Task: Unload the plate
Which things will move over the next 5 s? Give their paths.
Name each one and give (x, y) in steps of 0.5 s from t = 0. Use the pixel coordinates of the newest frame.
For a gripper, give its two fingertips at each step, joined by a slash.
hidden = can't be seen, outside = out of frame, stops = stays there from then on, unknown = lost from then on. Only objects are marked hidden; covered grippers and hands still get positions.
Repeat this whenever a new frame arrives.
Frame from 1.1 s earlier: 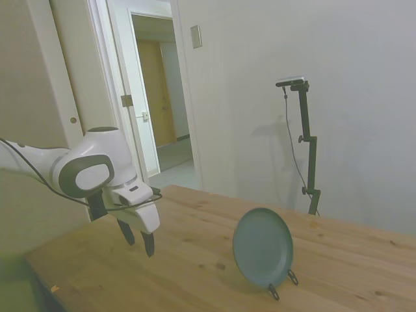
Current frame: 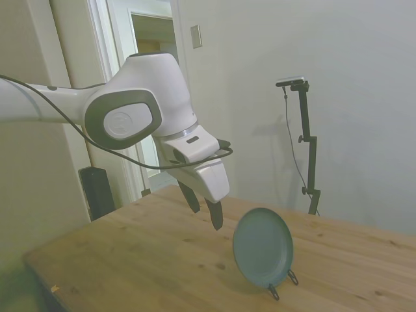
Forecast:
teal plate: (263, 248) (263, 248) (263, 248) (263, 248) (263, 248) (263, 248) (263, 247) (263, 247) (263, 246) (265, 242) (255, 221)
gripper: (217, 229)/(197, 212) (240, 227)/(219, 209) (271, 213)/(245, 195) (265, 216)/(240, 196) (264, 219)/(241, 198) (255, 218)/(234, 198) (255, 219)/(234, 198) (255, 218)/(239, 202) (251, 215)/(246, 209) (250, 209)/(250, 209) (246, 189)/(246, 189)

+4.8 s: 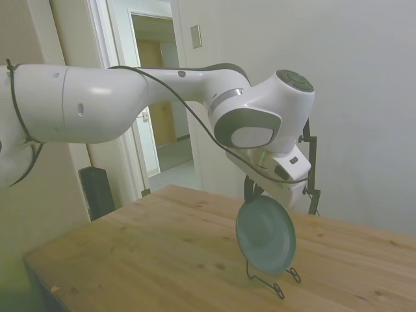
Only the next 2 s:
teal plate: (266, 234) (240, 202) (215, 188) (209, 216) (211, 234)
gripper: (250, 200)/(250, 200) (230, 165)/(230, 165) (197, 160)/(197, 160) (196, 196)/(196, 196) (190, 221)/(190, 221)

